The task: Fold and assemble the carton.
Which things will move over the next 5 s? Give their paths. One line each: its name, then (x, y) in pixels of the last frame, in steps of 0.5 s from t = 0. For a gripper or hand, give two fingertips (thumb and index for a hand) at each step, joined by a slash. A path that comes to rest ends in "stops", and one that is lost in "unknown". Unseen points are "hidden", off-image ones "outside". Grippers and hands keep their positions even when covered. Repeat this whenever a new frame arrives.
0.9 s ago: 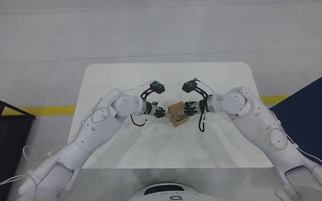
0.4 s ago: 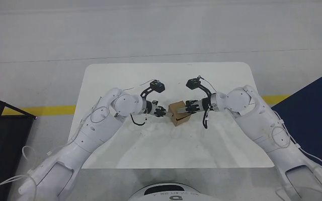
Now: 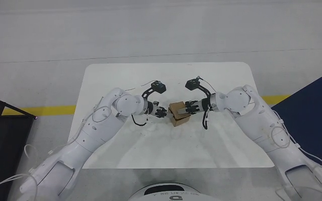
robot's left gripper: (156, 106)/(175, 118) (156, 107)/(175, 118) (154, 107)/(172, 117) (153, 106)/(171, 116) (153, 106)/(172, 116) (151, 101)/(170, 110) (153, 103)/(172, 112) (155, 103)/(173, 113) (155, 104)/(174, 113) (153, 101)/(171, 110) (149, 98)/(167, 107)
robot's right gripper: (177, 112)/(186, 107) (178, 112)/(185, 108) (178, 113)/(185, 109) (178, 112)/(185, 108) (178, 112)/(186, 108) (178, 112)/(186, 108) (178, 112)/(186, 108) (178, 113)/(186, 109) (179, 112)/(188, 108) (178, 111)/(188, 107) (185, 102)/(186, 102)

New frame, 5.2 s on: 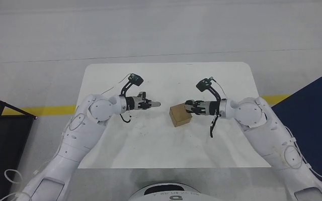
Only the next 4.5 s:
brown cardboard carton: (181, 115) (181, 115) (181, 115) (180, 113) (179, 111) (175, 107) (175, 107) (175, 107) (181, 108) (181, 108)
robot's left gripper: (145, 96)/(161, 106) (143, 96)/(159, 106) (143, 96)/(159, 106) (143, 96)/(159, 106) (143, 96)/(159, 106) (143, 96)/(159, 106) (143, 96)/(159, 106) (140, 92)/(161, 105) (154, 97)/(174, 111) (149, 89)/(170, 101)
robot's right gripper: (184, 107)/(184, 106) (180, 111)/(181, 111) (180, 110)/(180, 110) (185, 125)/(185, 125) (186, 118)/(186, 118) (189, 109)/(189, 109) (184, 111)/(184, 110) (193, 106)/(193, 106) (196, 107)/(197, 107) (192, 116)/(192, 116)

